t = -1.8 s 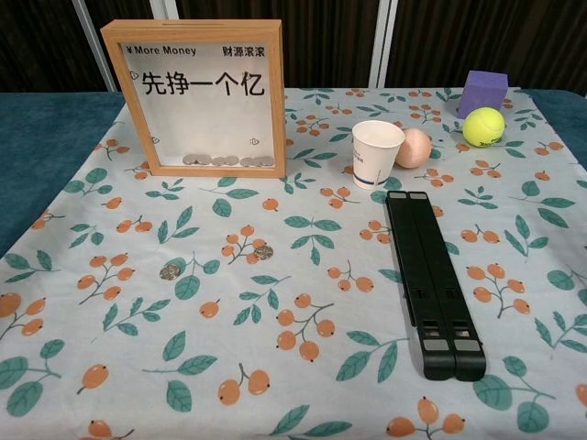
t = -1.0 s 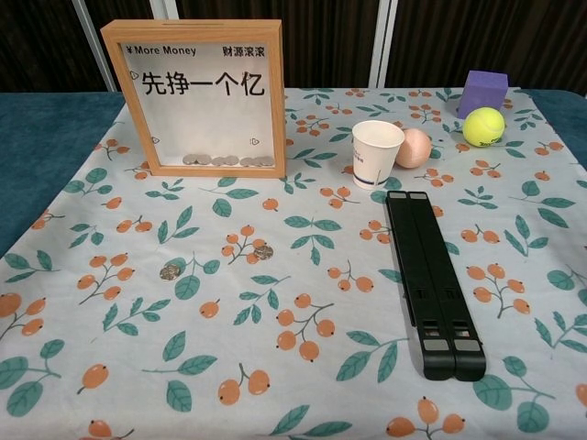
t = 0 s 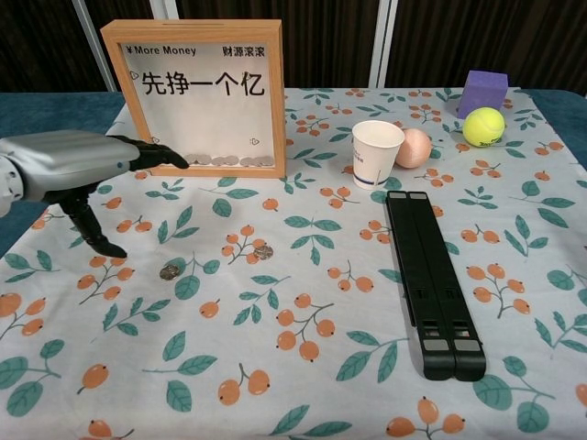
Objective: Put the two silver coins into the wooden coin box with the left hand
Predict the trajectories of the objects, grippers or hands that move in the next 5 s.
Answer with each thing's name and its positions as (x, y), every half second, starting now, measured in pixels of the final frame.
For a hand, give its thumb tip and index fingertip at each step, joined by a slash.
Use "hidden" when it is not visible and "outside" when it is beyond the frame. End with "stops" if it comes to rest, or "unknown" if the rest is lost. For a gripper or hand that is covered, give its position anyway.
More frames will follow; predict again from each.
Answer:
silver coin: (170, 272) (170, 272) (170, 272) (170, 272) (170, 272) (168, 272) (165, 270) (166, 269) (171, 264) (171, 262) (158, 225)
left robot hand: (124, 255)/(187, 166) (161, 264)/(220, 180) (166, 274)/(226, 193) (166, 277)/(226, 196) (167, 278)/(224, 198) (167, 278)/(221, 203) (168, 278)/(212, 218) (170, 276)/(192, 248) (174, 269)/(177, 260) (174, 267)/(175, 260) (162, 230)/(162, 223)

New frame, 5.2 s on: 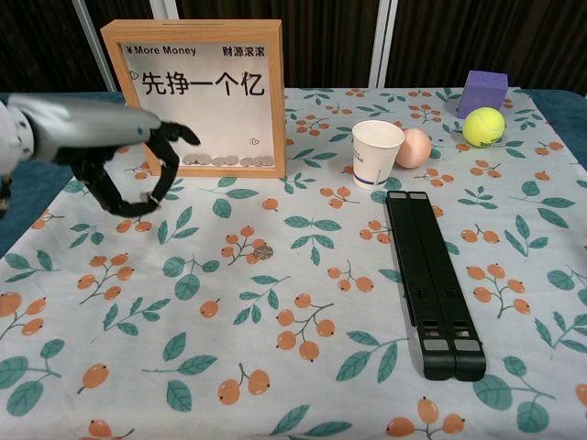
silver coin: (150, 201) hidden hidden hidden hidden (191, 2) (196, 7) (197, 12) (199, 16) (199, 16) (204, 23)
left robot hand: (154, 206)/(153, 199) outside outside outside outside (192, 3)/(194, 0) (197, 10)/(197, 1) (198, 14)/(197, 5) (200, 18)/(199, 9) (200, 18)/(199, 9) outside

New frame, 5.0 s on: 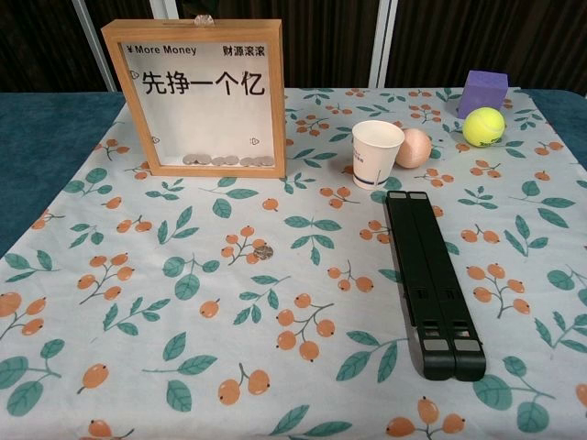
silver coin: (204, 23) (230, 160) (230, 160) (230, 160) (230, 160) (230, 160) hidden hidden hidden hidden hidden
left robot hand: outside outside outside (213, 28)/(234, 0) (224, 162)/(240, 136) (230, 218)/(242, 192) (245, 236)/(256, 207) (252, 250)/(263, 220) (254, 250)/(266, 219) (257, 254)/(271, 227) (263, 254)/(275, 225)

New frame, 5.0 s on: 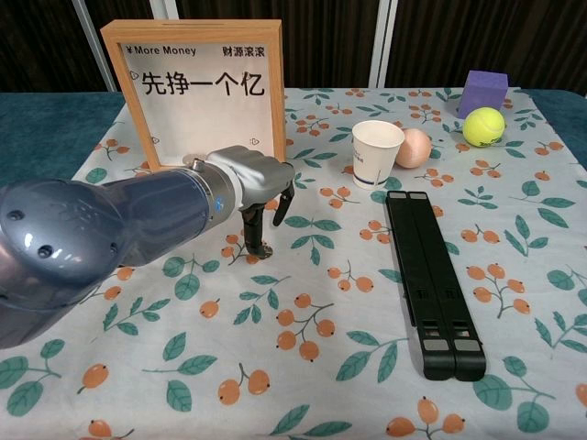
silver coin: (263, 252) (263, 252) (263, 252) (261, 250) (259, 248) (259, 247) (263, 247) (271, 230) (293, 156) (316, 80) hidden
left robot hand: (263, 254)/(275, 225) (261, 254)/(274, 225) (259, 255)/(272, 227) (260, 256)/(270, 230) (261, 255)/(268, 234) (262, 254)/(268, 241) (266, 252)/(269, 245) (273, 236)/(275, 229) (295, 163)/(298, 154) (318, 86)/(322, 76) outside

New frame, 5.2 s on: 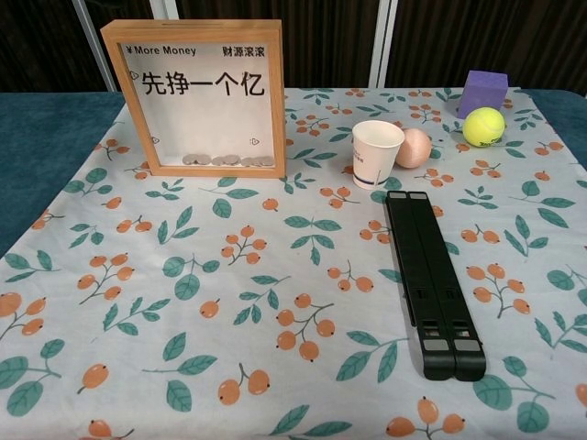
silver coin: hidden hidden (189, 4) (190, 6) (192, 9) (194, 12) (195, 13) (195, 14) (195, 15) (197, 16) (206, 44)
left robot hand: outside outside (191, 12)/(193, 2) (192, 14)/(193, 4) (194, 16)/(195, 7) (196, 17)/(197, 8) (197, 18)/(198, 9) (197, 19)/(198, 10) (197, 21)/(198, 11) (199, 22)/(200, 11) (201, 23)/(204, 7)

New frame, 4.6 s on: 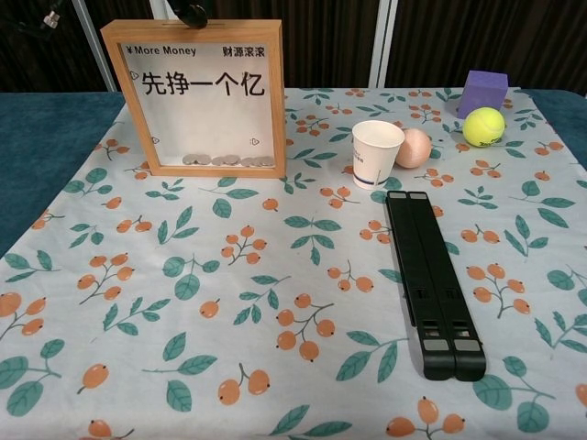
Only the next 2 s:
silver coin: (197, 16) (208, 50) (238, 142) (244, 160) (244, 160)
robot's left hand: (201, 1) (199, 1) outside outside outside

